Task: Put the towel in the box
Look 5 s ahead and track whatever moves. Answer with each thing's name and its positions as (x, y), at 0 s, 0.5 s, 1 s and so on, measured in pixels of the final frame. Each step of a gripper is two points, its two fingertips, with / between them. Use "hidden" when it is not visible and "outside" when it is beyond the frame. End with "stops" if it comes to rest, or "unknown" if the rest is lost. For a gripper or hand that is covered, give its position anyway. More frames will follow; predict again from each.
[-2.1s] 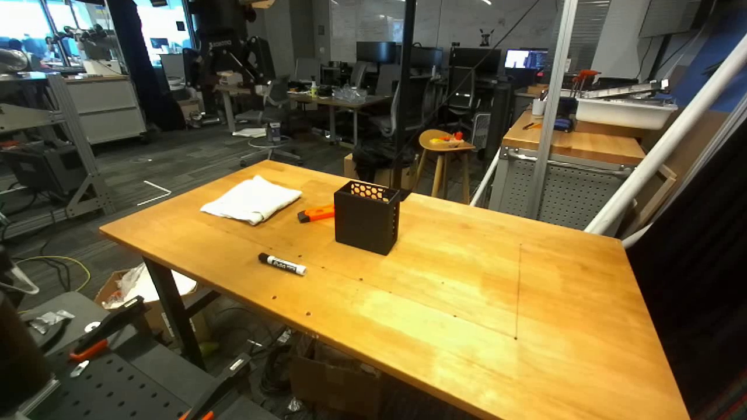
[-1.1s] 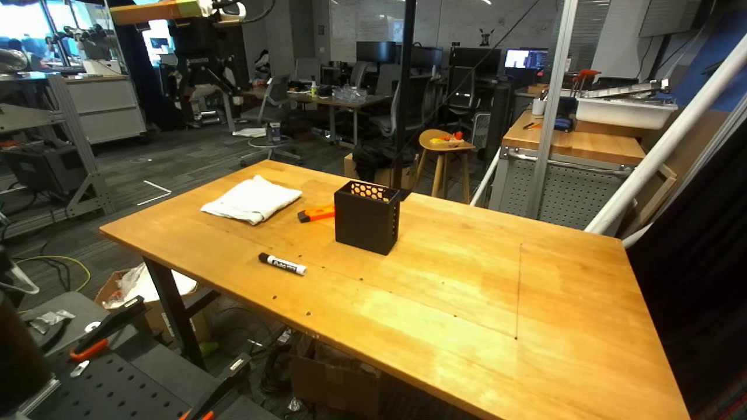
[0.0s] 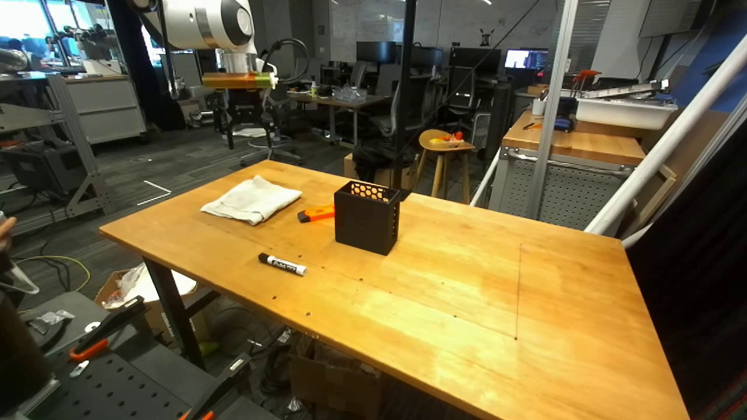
white towel: (252, 199) (252, 200) (252, 200) (253, 201) (252, 202) (255, 199) (302, 174) (331, 170) (357, 170) (356, 186) (350, 203)
gripper: (270, 147)/(235, 149) (274, 164)/(242, 168) (283, 184)/(253, 188) (289, 199)/(262, 203) (276, 201)/(265, 203) (270, 185)/(265, 186) (303, 157)/(298, 158) (350, 145)/(344, 146) (372, 152)/(366, 153) (367, 179)/(361, 180) (371, 200)/(365, 201)

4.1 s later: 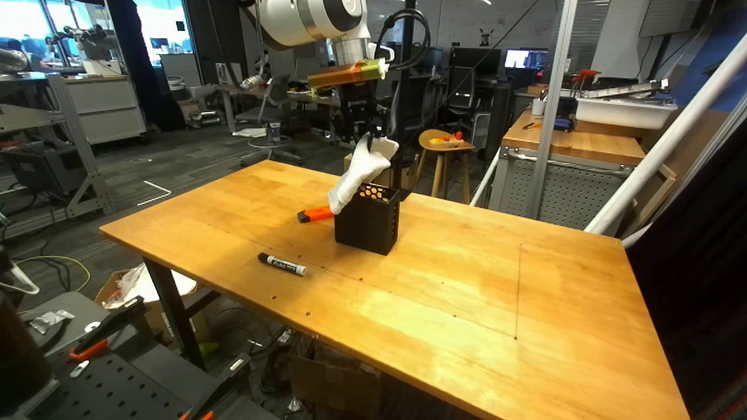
white towel: (361, 170) (355, 188) (349, 203) (344, 200) (338, 196) (335, 194) (335, 193) (335, 192) (335, 194) (336, 196) (331, 201)
black perforated box: (366, 217) (366, 217) (365, 217) (358, 217) (351, 218) (347, 218) (347, 218) (347, 218) (347, 218) (347, 218) (340, 220)
gripper: (371, 155)/(365, 156) (367, 183)/(361, 183) (371, 203)/(365, 203) (361, 212)/(355, 212) (355, 204)/(340, 203) (344, 169)/(311, 169) (325, 175)/(309, 176) (318, 168)/(318, 168) (331, 170)/(330, 170) (345, 188)/(344, 188) (335, 219)/(334, 219)

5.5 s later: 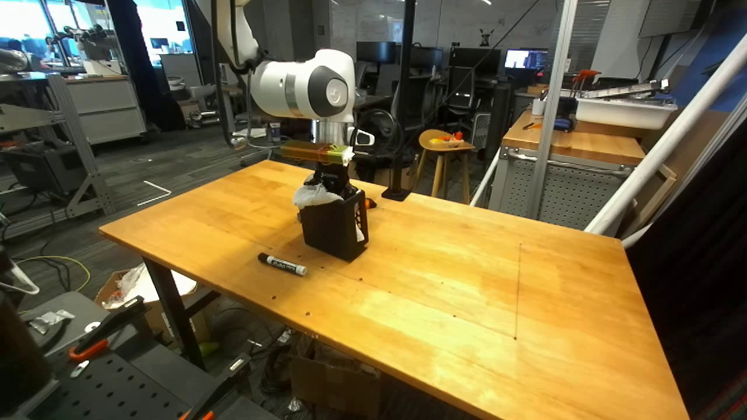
gripper: (331, 225)/(330, 225) (320, 225)/(320, 225) (310, 185)/(309, 184) (287, 166)/(287, 166) (280, 179)/(279, 179) (283, 195)/(282, 195) (284, 195)/(283, 196) (281, 207)/(280, 207) (301, 197)/(282, 208) (307, 192)/(272, 211) (313, 197)/(278, 216)

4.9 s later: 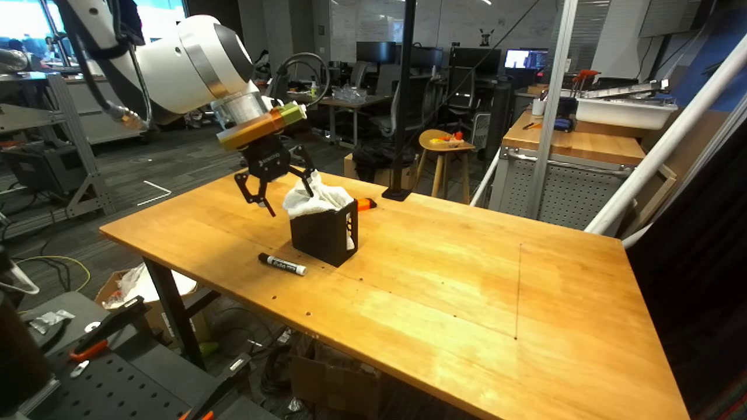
white towel: (319, 204) (319, 205) (321, 205) (322, 205) (323, 202) (324, 198) (324, 204) (317, 212) (313, 215) (311, 216) (305, 216)
black perforated box: (324, 228) (324, 228) (323, 228) (324, 228) (325, 227) (326, 226) (326, 226) (317, 227) (312, 227) (311, 227) (305, 226)
gripper: (310, 196)/(276, 215) (318, 199)/(281, 219) (317, 205)/(299, 214) (313, 207)/(308, 210) (320, 199)/(314, 202) (325, 187)/(320, 190) (327, 195)/(322, 198) (316, 211)/(311, 213) (309, 210)/(304, 210) stops

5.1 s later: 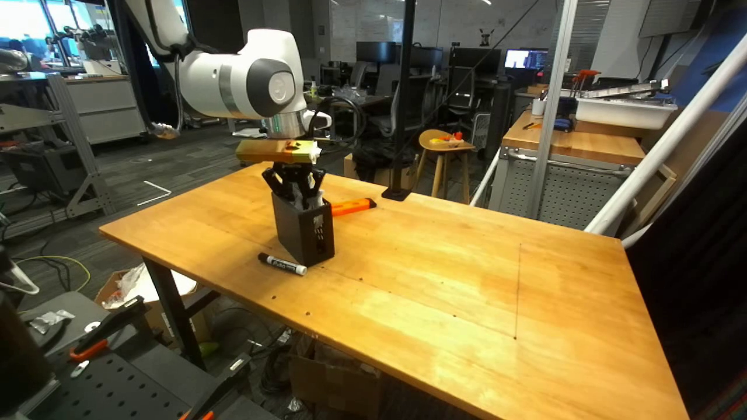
white towel: (302, 216) (279, 204) (275, 201) (275, 201) (275, 202) (273, 211) (270, 219) (271, 223) (277, 218) (284, 213) (292, 209)
black perforated box: (303, 226) (282, 226) (278, 225) (278, 225) (277, 225) (274, 226) (271, 227) (271, 226) (277, 220) (284, 215) (292, 210)
black and white marker: (282, 264) (282, 264) (282, 264) (282, 264) (282, 264) (278, 267) (274, 270) (271, 273) (269, 275) stops
gripper: (307, 211)/(294, 211) (294, 202)/(261, 203) (278, 178)/(256, 181) (273, 166)/(272, 166) (281, 175)/(279, 175) (287, 194)/(286, 194) (271, 217)/(270, 217) (266, 236)/(265, 236) (265, 235)/(264, 235) (279, 222)/(278, 222) (303, 215)/(302, 215)

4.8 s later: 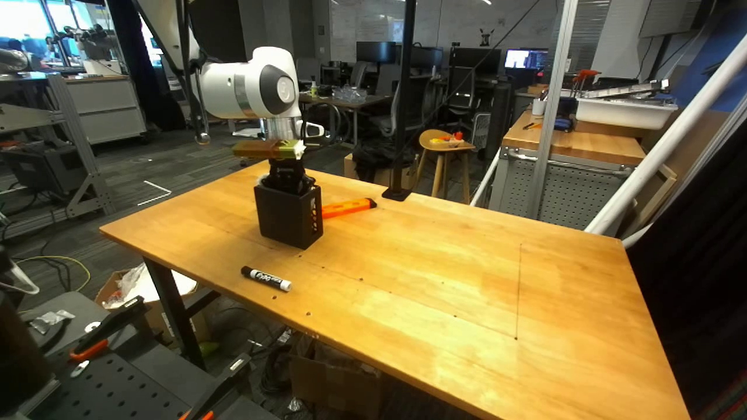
white towel: (288, 210) (297, 207) (297, 197) (296, 194) (296, 194) (296, 194) (296, 194) (296, 194) (299, 195) stops
black perforated box: (288, 211) (298, 209) (299, 209) (299, 209) (299, 209) (299, 209) (299, 209) (299, 209) (301, 210) (304, 211) (307, 212)
gripper: (294, 216)/(293, 216) (308, 212)/(305, 212) (304, 176)/(292, 178) (280, 144)/(266, 149) (257, 145)/(239, 154) (265, 155)/(241, 171) (276, 160)/(249, 178) (293, 167)/(266, 186) (301, 174)/(276, 191) (297, 181)/(285, 189) (294, 183)/(291, 185)

